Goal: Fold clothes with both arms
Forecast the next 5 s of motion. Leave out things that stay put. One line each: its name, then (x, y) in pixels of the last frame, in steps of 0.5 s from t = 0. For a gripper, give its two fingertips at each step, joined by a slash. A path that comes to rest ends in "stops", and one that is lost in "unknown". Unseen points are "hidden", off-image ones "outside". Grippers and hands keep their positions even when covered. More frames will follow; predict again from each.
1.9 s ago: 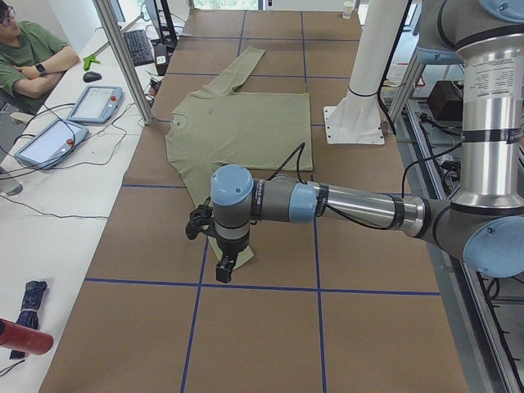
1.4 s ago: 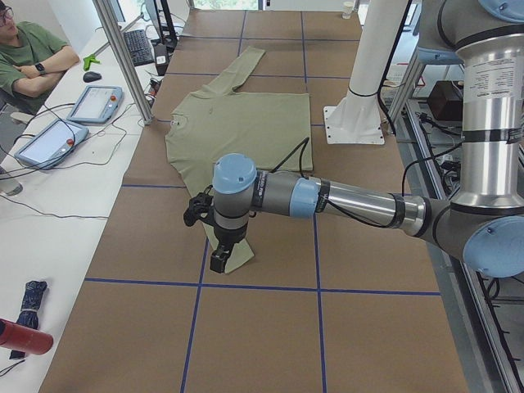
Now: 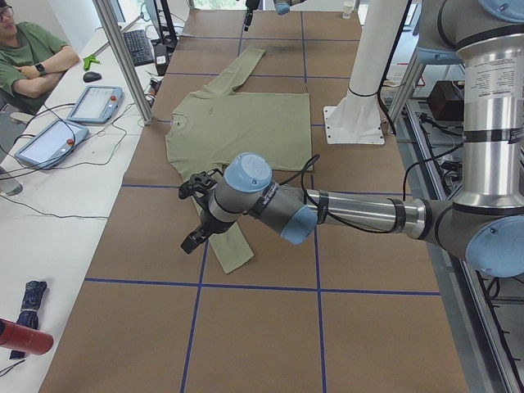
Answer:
robot's right gripper: (247, 31)/(247, 25) (245, 42)/(245, 36) (248, 44)/(248, 39) (251, 48)/(251, 43) (252, 50)/(252, 46) (251, 51)/(251, 47) (248, 50)/(248, 49) (245, 45)/(245, 45) (238, 33)/(238, 33) (228, 39)/(228, 39) (210, 64)/(210, 64)

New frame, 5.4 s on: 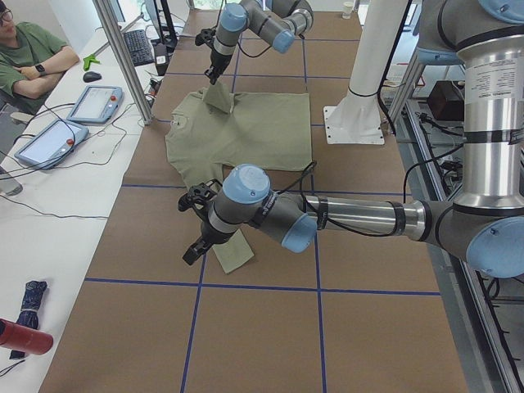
robot's left gripper: (191, 260)/(213, 240) (191, 262)/(214, 242) (191, 262)/(214, 242) (191, 262)/(213, 242) (179, 246)/(203, 227) (192, 227)/(214, 211) (216, 231)/(234, 215) (229, 250)/(246, 235) (236, 261)/(252, 247) (240, 260)/(257, 247) (243, 260)/(255, 250)
robot's right gripper: (214, 86)/(214, 86) (218, 113)/(218, 112) (217, 118)/(217, 117) (212, 120)/(216, 117) (203, 108)/(215, 97) (195, 73)/(205, 62) (209, 48)/(211, 37) (232, 31)/(230, 22) (241, 26)/(239, 17) stops

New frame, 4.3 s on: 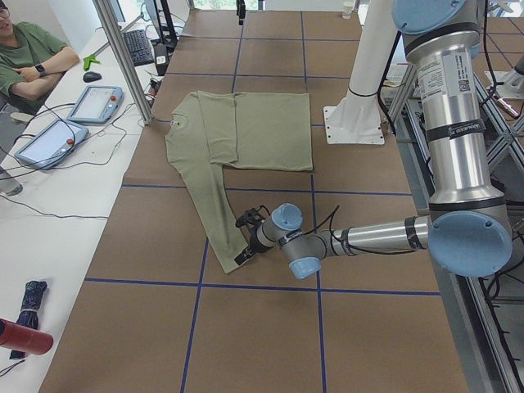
olive long-sleeve shirt: (232, 145) (232, 145) (232, 145) (232, 145) (232, 144) (233, 140) (234, 136) (235, 133) stops
robot's left gripper: (239, 261)/(255, 247) (241, 260)/(257, 248) (244, 260)/(255, 252) (246, 258)/(252, 254) (242, 241)/(242, 240) (210, 190)/(210, 190) (193, 125)/(193, 125) (212, 87)/(212, 87) (236, 81)/(236, 81) (247, 85)/(247, 85) (243, 90)/(253, 80)
robot's right gripper: (242, 26)/(240, 17) (242, 26)/(240, 17) (241, 26)/(239, 17) (241, 26)/(239, 17) (241, 25)/(239, 16) (240, 17)/(237, 8) (243, 11)/(240, 3) stops

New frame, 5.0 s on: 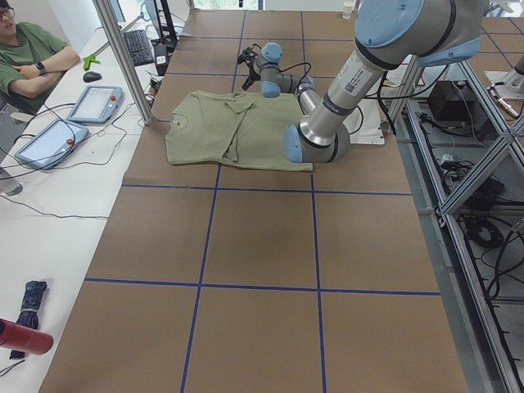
robot's left gripper: (244, 89)/(253, 79) (225, 96)/(238, 87) (206, 114)/(223, 106) (193, 133)/(213, 125) (193, 139)/(212, 131) stops
robot's right gripper: (242, 9)/(240, 1) (239, 18)/(236, 11) (234, 44)/(233, 35) (232, 75)/(234, 63) (231, 101)/(234, 88) (233, 111)/(235, 99) (235, 114)/(237, 103) (236, 114)/(237, 105) (236, 112)/(237, 108) (236, 110)/(236, 110) (235, 101)/(235, 101)

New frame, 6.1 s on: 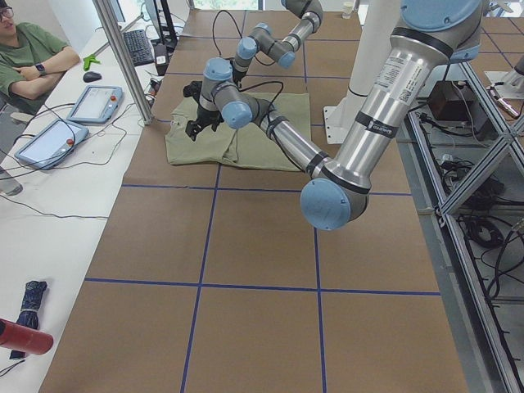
robot's left gripper: (194, 140)/(213, 131) (198, 139)/(216, 130) (228, 137)/(241, 123) (257, 146)/(264, 128) (281, 158)/(282, 143) (297, 166)/(297, 153) (306, 169)/(305, 156) (309, 169)/(307, 157) (309, 171)/(308, 159) stops
robot's right gripper: (235, 88)/(234, 84) (236, 92)/(236, 79) (258, 77)/(260, 68) (280, 75)/(284, 69) (289, 77)/(294, 73) stops

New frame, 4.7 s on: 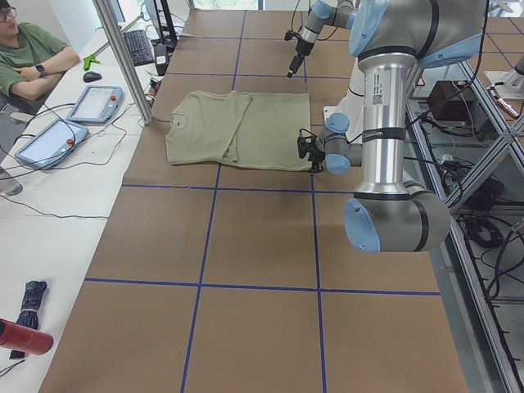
robot's left gripper: (311, 172)/(309, 161) (310, 168)/(310, 164) (310, 160)/(309, 160) (307, 150)/(307, 150) (301, 148)/(301, 148) stops
robot's right gripper: (289, 78)/(294, 74) (289, 78)/(294, 74) (288, 77)/(294, 73) (292, 79)/(299, 76) (299, 83)/(305, 81) (305, 88)/(310, 86) (309, 95)/(313, 92) (308, 96)/(311, 93) (305, 96)/(308, 93) (305, 99)/(308, 96) (304, 98)/(305, 97)

